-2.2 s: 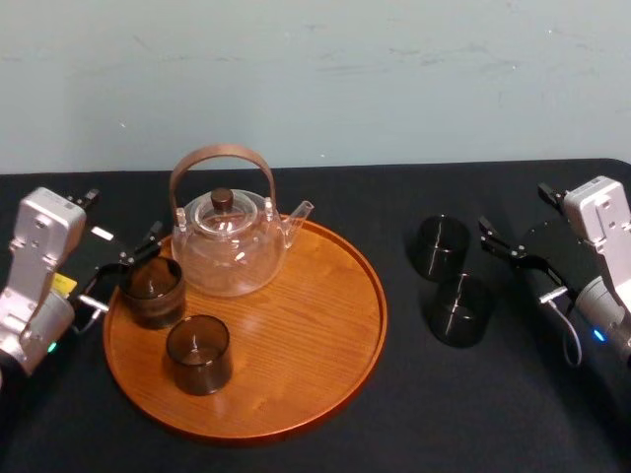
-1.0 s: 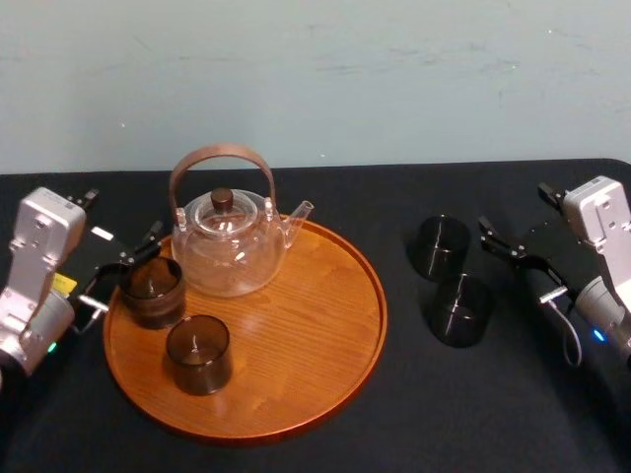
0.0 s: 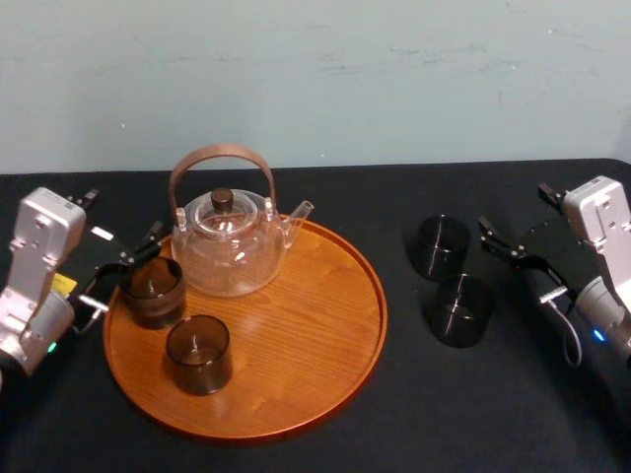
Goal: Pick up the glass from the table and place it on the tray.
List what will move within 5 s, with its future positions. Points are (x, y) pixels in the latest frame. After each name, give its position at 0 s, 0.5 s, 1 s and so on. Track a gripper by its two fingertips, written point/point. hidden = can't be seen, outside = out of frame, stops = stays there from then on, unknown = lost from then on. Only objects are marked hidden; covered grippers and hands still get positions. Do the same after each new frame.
robot's right gripper: (485, 217)/(541, 188) (486, 225)/(542, 195) (481, 252)/(538, 219) (453, 291)/(506, 257) (450, 307)/(502, 274) (456, 314)/(508, 282) (457, 323)/(508, 292) (456, 320)/(505, 291) (442, 309)/(490, 280) (431, 309)/(476, 280) (427, 306)/(472, 276)

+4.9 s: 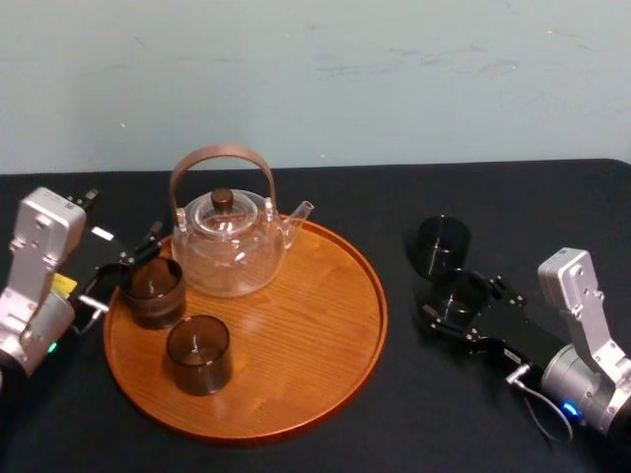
smoky glass cup: (457, 302) (457, 303) (457, 303) (438, 296) (389, 305) (343, 314) (311, 320) (291, 331) (279, 342) (276, 348) (275, 349)
robot's right gripper: (427, 306)/(472, 276) (429, 304)/(470, 278) (430, 305)/(470, 278) (408, 301)/(448, 269) (357, 315)/(395, 276) (313, 324)/(349, 282) (282, 329)/(317, 286) (261, 343)/(296, 299) (250, 354)/(283, 309) (248, 361)/(280, 316) (248, 361)/(281, 315)

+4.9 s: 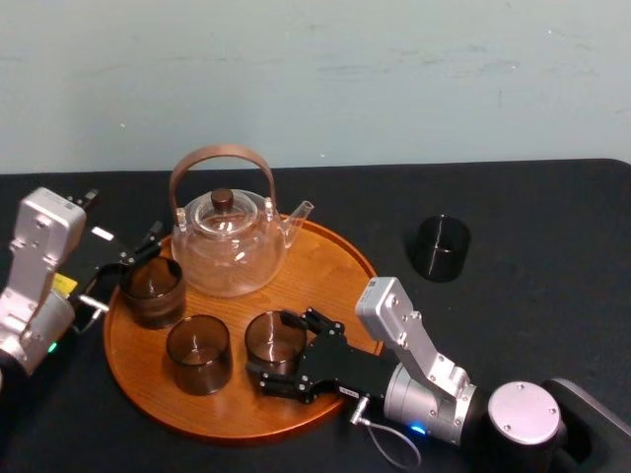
robot's right gripper: (248, 361)/(281, 316) (248, 363)/(283, 313) (265, 329)/(303, 277) (316, 301)/(358, 251) (417, 291)/(463, 253) (471, 278)/(522, 249) (469, 258)/(518, 233) (441, 250)/(486, 225) (430, 245)/(474, 220) (416, 240)/(458, 215) (413, 241)/(454, 216)

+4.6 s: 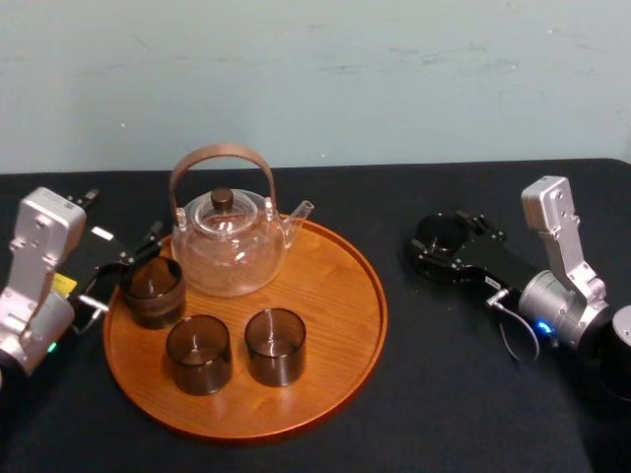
smoky glass cup: (438, 246) (437, 247) (437, 247) (436, 247) (436, 247) (410, 247) (384, 247) (358, 247) (332, 256) (323, 264) (322, 267)
robot's right gripper: (415, 240)/(456, 215) (413, 242)/(454, 218) (414, 248)/(455, 223) (414, 247)/(455, 223) (415, 246)/(452, 223) (406, 243)/(443, 219) (370, 246)/(405, 216) (333, 253)/(366, 221) (307, 262)/(339, 228) (301, 271)/(332, 237) (300, 272)/(333, 236)

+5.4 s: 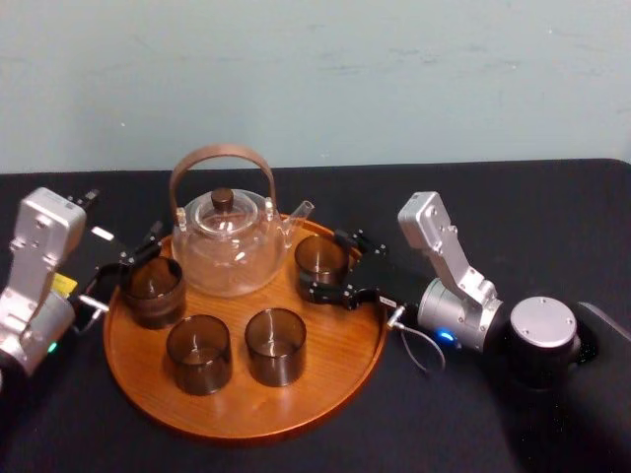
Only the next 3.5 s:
robot's right gripper: (300, 272)/(335, 235) (317, 243)/(354, 203) (359, 220)/(400, 181) (435, 210)/(482, 178) (466, 220)/(514, 193) stops

